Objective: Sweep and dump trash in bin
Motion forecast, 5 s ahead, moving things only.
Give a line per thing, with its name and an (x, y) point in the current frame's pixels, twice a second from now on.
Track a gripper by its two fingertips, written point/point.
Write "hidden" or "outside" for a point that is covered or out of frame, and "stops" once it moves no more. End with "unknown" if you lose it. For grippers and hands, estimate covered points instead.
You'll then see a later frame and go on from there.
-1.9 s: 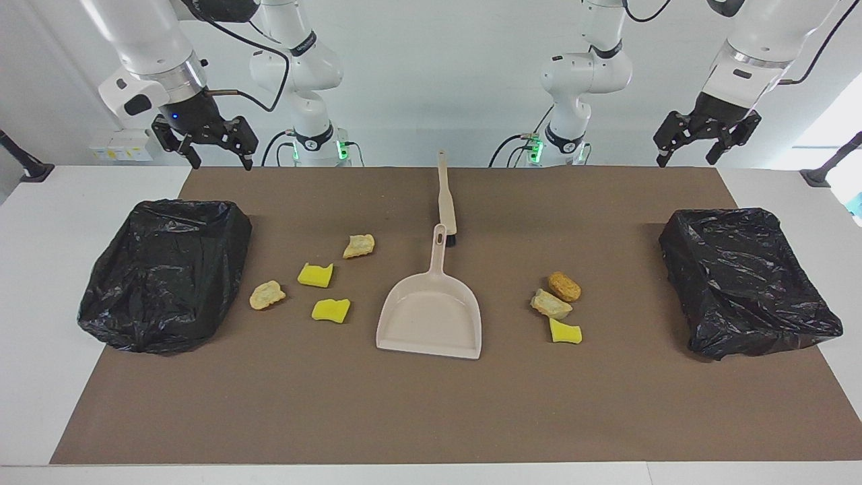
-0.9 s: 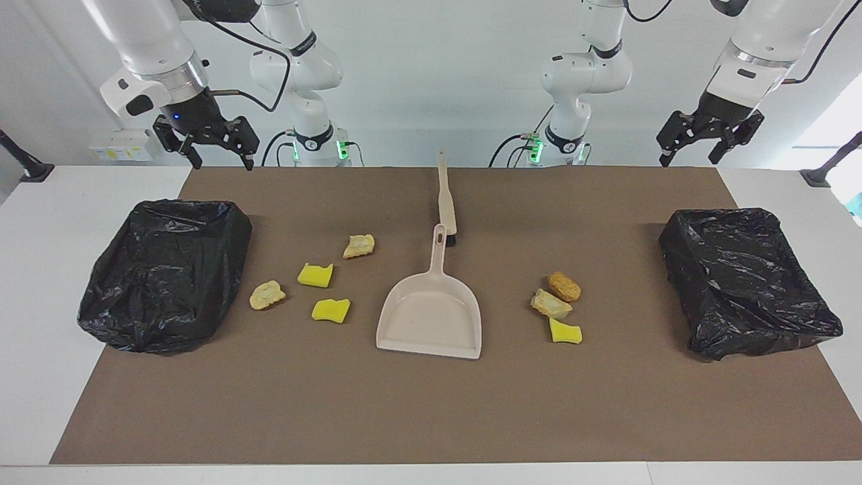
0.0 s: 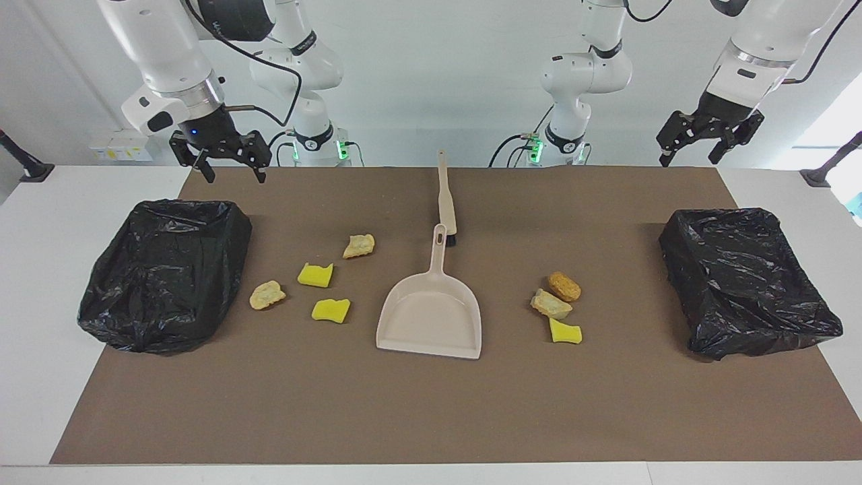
robot's left gripper: (668, 163)/(714, 160) (668, 163)/(714, 160) (668, 163)/(714, 160) (668, 163)/(714, 160) (665, 162)/(711, 159) (642, 153)/(686, 151) (582, 155)/(621, 158) (556, 156)/(593, 162) stops
robot's right gripper: (212, 179)/(259, 179) (233, 189)/(280, 188) (252, 209)/(299, 206) (313, 212)/(358, 214) (373, 224)/(417, 226) (404, 247)/(445, 251) (415, 254)/(452, 257) (418, 246)/(449, 248) (424, 241)/(453, 243) (428, 247)/(452, 248) (428, 254)/(440, 254)

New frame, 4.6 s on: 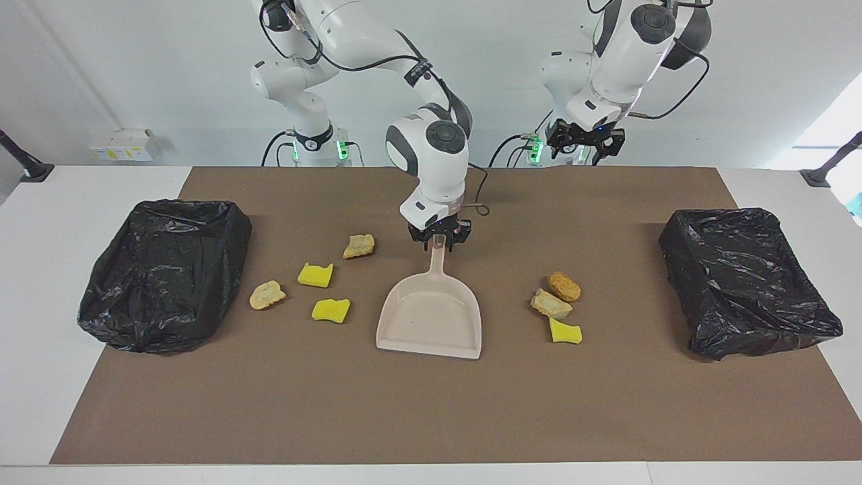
beige dustpan: (430, 309) (433, 309) (428, 306) (418, 289) (404, 272) (391, 265) (388, 264) (391, 266) (408, 270) (427, 277) (433, 279)
beige hand brush: hidden hidden (446, 202) (446, 202) (446, 202) (446, 202) (444, 203) (464, 211) (548, 238) (606, 281) (600, 305)
robot's left gripper: (556, 157)/(594, 163) (556, 158)/(594, 163) (527, 162)/(564, 166) (461, 167)/(496, 170) (431, 182)/(463, 183) (424, 171)/(455, 172) (435, 175)/(445, 175) (451, 180)/(460, 180) (523, 197)/(533, 195) (598, 239)/(608, 238) (586, 267)/(597, 267)
robot's right gripper: (427, 249)/(450, 250) (428, 254)/(440, 254) (401, 250)/(413, 247) (364, 247)/(373, 238) (342, 250)/(347, 239) (329, 251)/(332, 240) (328, 255)/(331, 244) (331, 258)/(333, 247) (352, 263)/(353, 252) (370, 275)/(370, 264) (377, 276)/(378, 266)

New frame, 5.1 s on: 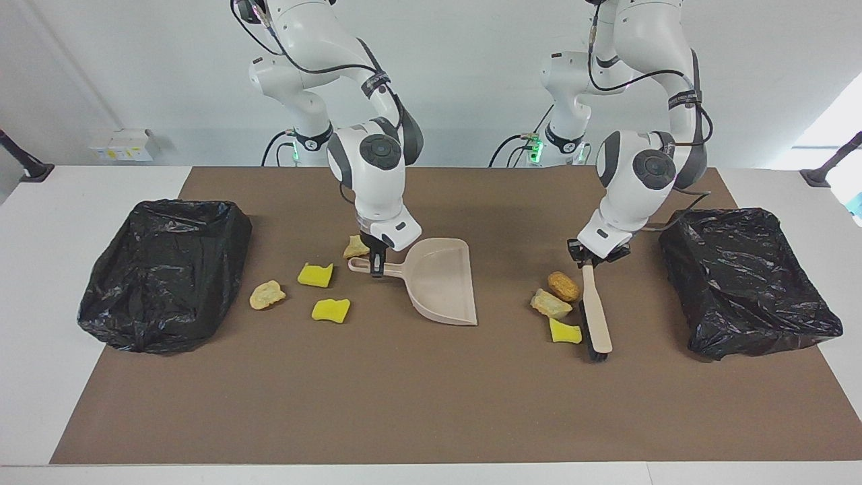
beige hand brush: (594, 309) (555, 295) (511, 275) (477, 254) (527, 247) (555, 246) (552, 246) (502, 247) (475, 244) (477, 243) (503, 242)
orange-brown bread nugget: (564, 286) (547, 271) (544, 269) (544, 269) (544, 269) (544, 269) (528, 272) (488, 278) (461, 278) (457, 281) (448, 278)
pale bread chunk: (550, 304) (526, 298) (487, 290) (451, 275) (451, 276) (451, 276) (452, 276) (451, 275) (438, 275) (430, 278) (418, 276)
yellow sponge piece: (564, 331) (532, 319) (491, 309) (452, 295) (452, 296) (453, 296) (454, 296) (455, 295) (444, 296) (434, 299) (422, 297)
robot's left gripper: (582, 267)/(593, 267) (546, 256)/(556, 257) (504, 238)/(514, 239) (473, 217)/(483, 218) (509, 208)/(519, 207) (576, 212)/(584, 209) (535, 210)/(544, 209) (487, 214)/(495, 214) (455, 207)/(463, 208) (461, 206)/(470, 208) (496, 202)/(506, 203)

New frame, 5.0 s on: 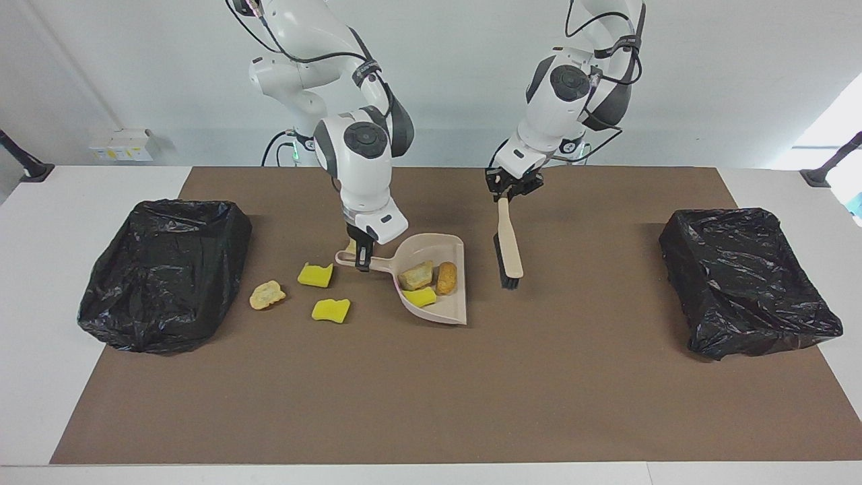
beige dustpan: (423, 276) (373, 267) (306, 265) (235, 252) (181, 245) (140, 241) (125, 231) (123, 219) (114, 210) (109, 201) (135, 208)
beige hand brush: (506, 241) (485, 219) (455, 209) (447, 215) stops
orange-brown bread nugget: (446, 278) (398, 267) (333, 265) (262, 255) (207, 249) (165, 246) (155, 239) (178, 235) (204, 244) stops
pale bread chunk: (416, 275) (366, 267) (298, 264) (227, 251) (173, 242) (132, 235) (128, 229) (151, 234) (178, 259) stops
yellow sponge piece: (420, 296) (369, 291) (297, 288) (220, 277) (163, 266) (117, 259) (112, 252) (131, 250) (148, 261) (150, 265) (143, 269)
robot's left gripper: (497, 200)/(507, 201) (478, 182)/(487, 183) (444, 179)/(453, 179) (436, 186)/(445, 186) (430, 187)/(451, 187) (452, 206)/(484, 202) (515, 233)/(547, 226) (570, 235)/(606, 234) (607, 228)/(645, 228) (638, 195)/(680, 195) (659, 184)/(701, 183)
robot's right gripper: (363, 270)/(365, 260) (309, 265)/(310, 253) (229, 260)/(233, 248) (154, 242)/(160, 230) (97, 224)/(105, 212) (48, 210)/(59, 199) (31, 198)/(41, 187) (36, 186)/(44, 174) (23, 178)/(31, 165) (8, 160)/(16, 148) (45, 164)/(55, 153)

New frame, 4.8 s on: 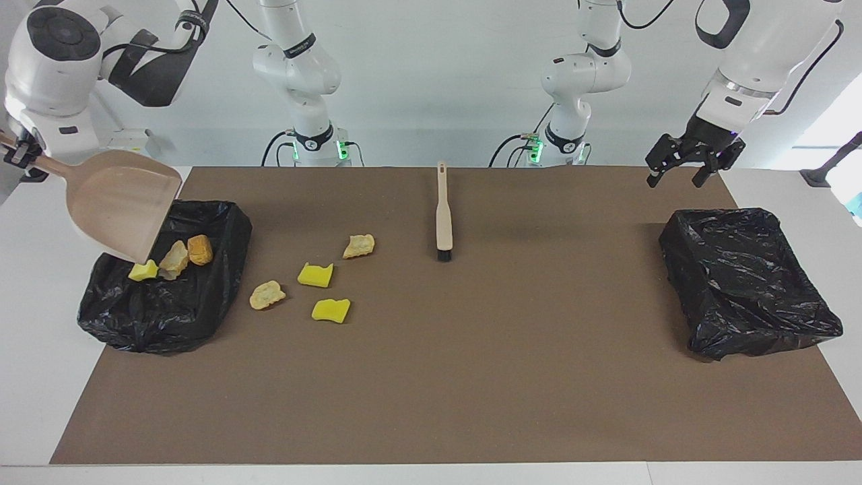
beige dustpan: (116, 201) (173, 223) (220, 246) (272, 263) (335, 285) (394, 313) (428, 334) (431, 341) stops
robot's left gripper: (655, 184)/(698, 183) (650, 179)/(698, 177) (657, 183)/(705, 180) (656, 189)/(702, 185) (657, 187)/(704, 182) (655, 188)/(702, 186) (658, 194)/(705, 191) (662, 202)/(709, 199) (652, 210)/(700, 209) (585, 241)/(634, 247) (491, 260)/(536, 266)
robot's right gripper: (23, 163)/(31, 151) (93, 173)/(105, 164) (165, 186)/(179, 179) (240, 194)/(255, 190) (317, 217)/(331, 215) (394, 245)/(407, 244) (429, 274)/(441, 275) (422, 276)/(449, 276) (408, 240)/(448, 241) (422, 207)/(458, 209) (419, 182)/(453, 182)

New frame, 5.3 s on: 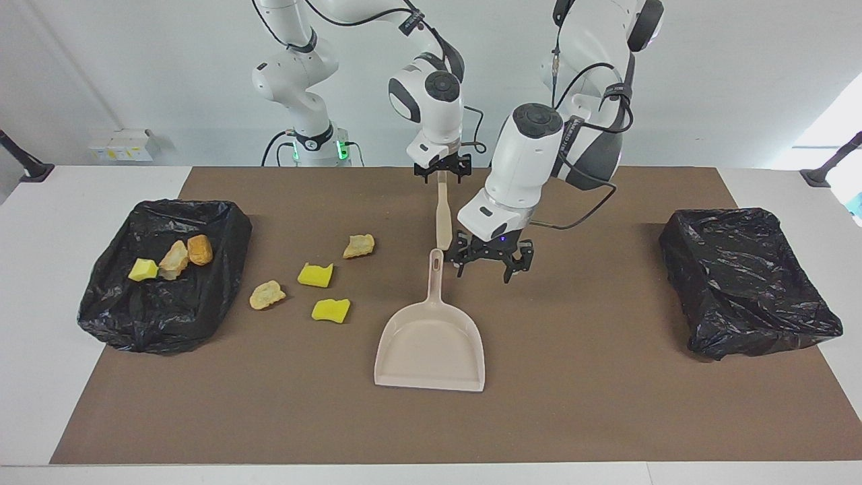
beige dustpan: (431, 341) (431, 341) (431, 341) (433, 341) (450, 345) (486, 353) (499, 326) (503, 293) (483, 269) (473, 266) (469, 268)
beige hand brush: (443, 216) hidden hidden (419, 213) (374, 221) (315, 241) (266, 268) (274, 277) (314, 272) (313, 271) (290, 272)
pale bread chunk: (267, 295) (267, 295) (267, 295) (267, 295) (267, 295) (267, 295) (265, 294) (281, 291) (313, 288) (338, 283) (350, 280)
yellow sponge piece: (315, 275) (315, 275) (315, 275) (315, 275) (315, 275) (315, 275) (315, 275) (324, 273) (342, 269) (365, 265) (380, 264)
yellow sponge piece: (330, 310) (330, 310) (330, 310) (330, 310) (330, 310) (330, 310) (330, 310) (336, 308) (349, 305) (363, 301) (366, 300)
robot's left gripper: (462, 275)/(505, 280) (434, 286)/(473, 290) (423, 282)/(461, 285) (429, 283)/(447, 284) (446, 287)/(459, 288) (501, 290)/(514, 294) (545, 278)/(556, 286) (558, 257)/(564, 268) (532, 241)/(536, 251) (524, 240)/(529, 250) (516, 239)/(521, 249)
robot's right gripper: (428, 181)/(459, 181) (431, 186)/(456, 187) (439, 191)/(449, 192) (423, 190)/(431, 191) (384, 184)/(393, 187) (321, 204)/(331, 206) (250, 237)/(261, 238) (256, 245)/(267, 245) (303, 240)/(313, 240) (322, 230)/(332, 229) (292, 238)/(302, 237)

